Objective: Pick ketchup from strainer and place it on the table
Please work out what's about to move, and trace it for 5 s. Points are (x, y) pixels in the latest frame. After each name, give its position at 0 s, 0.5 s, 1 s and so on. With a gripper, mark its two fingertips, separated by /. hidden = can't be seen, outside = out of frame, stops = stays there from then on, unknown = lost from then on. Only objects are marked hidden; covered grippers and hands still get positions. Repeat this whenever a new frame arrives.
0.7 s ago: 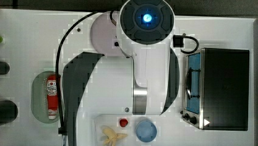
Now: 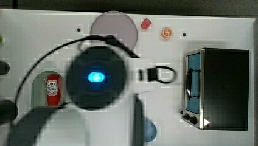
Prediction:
red ketchup bottle: (54, 95) (54, 95) (54, 95) (54, 95) (54, 95) hidden hidden hidden (38, 85) hidden (159, 69)
gripper: (127, 88)/(104, 70) (62, 87)/(38, 81) (32, 99)/(8, 100) (43, 94)/(22, 94) (58, 94)/(40, 94) (60, 94)/(47, 93) (53, 97)/(41, 95) (37, 94)/(22, 91) (47, 84)/(30, 81) (107, 62)/(93, 57) (158, 68)/(146, 60)

